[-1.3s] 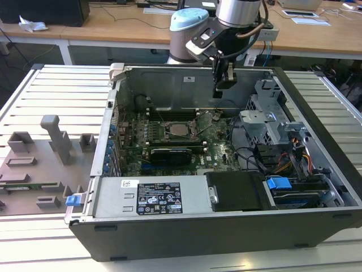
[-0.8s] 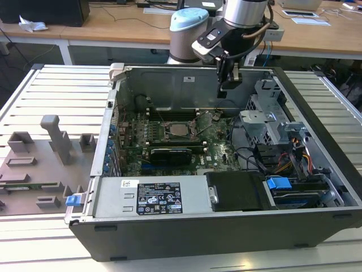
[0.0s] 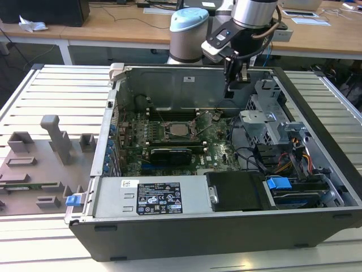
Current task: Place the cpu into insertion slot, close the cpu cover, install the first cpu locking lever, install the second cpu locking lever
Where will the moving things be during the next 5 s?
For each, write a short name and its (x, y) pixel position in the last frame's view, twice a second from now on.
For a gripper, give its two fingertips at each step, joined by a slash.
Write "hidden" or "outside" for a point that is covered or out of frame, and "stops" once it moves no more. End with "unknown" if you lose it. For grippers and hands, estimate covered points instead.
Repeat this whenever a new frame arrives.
metal CPU socket cover: (203, 123) (203, 123) (203, 123) (203, 123) (203, 123) (203, 123) (203, 123) (201, 122) (199, 121) (197, 121) (195, 120)
gripper: (227, 97)/(227, 97) (230, 97)/(230, 97) (229, 99)/(229, 99) (228, 102)/(228, 102) (227, 107)/(227, 107) (222, 115)/(222, 115) (218, 118)/(218, 118) (214, 118)/(214, 118) (211, 118)/(211, 118) (207, 118)/(207, 118) (204, 118)/(204, 118)

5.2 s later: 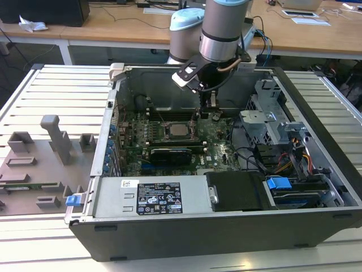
metal CPU socket cover: (195, 120) (190, 123) (186, 126) (182, 129) (180, 130) stops
gripper: (203, 118)/(203, 118) (202, 118)/(201, 118) (200, 118)/(200, 118) (199, 118)/(199, 118) (198, 118)/(197, 118) (184, 122)/(184, 122) (173, 125)/(173, 125) (167, 128)/(167, 128) (167, 130)/(167, 129) (170, 129)/(170, 128) (179, 127)/(179, 127)

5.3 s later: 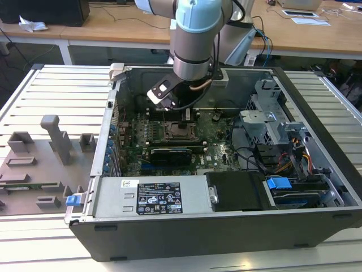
gripper: (183, 127)/(183, 127) (184, 129)/(184, 129) (185, 126)/(185, 126) (185, 121)/(185, 121) (186, 117)/(186, 117) (186, 112)/(186, 112) (186, 109)/(186, 108) (187, 105)/(187, 104) stops

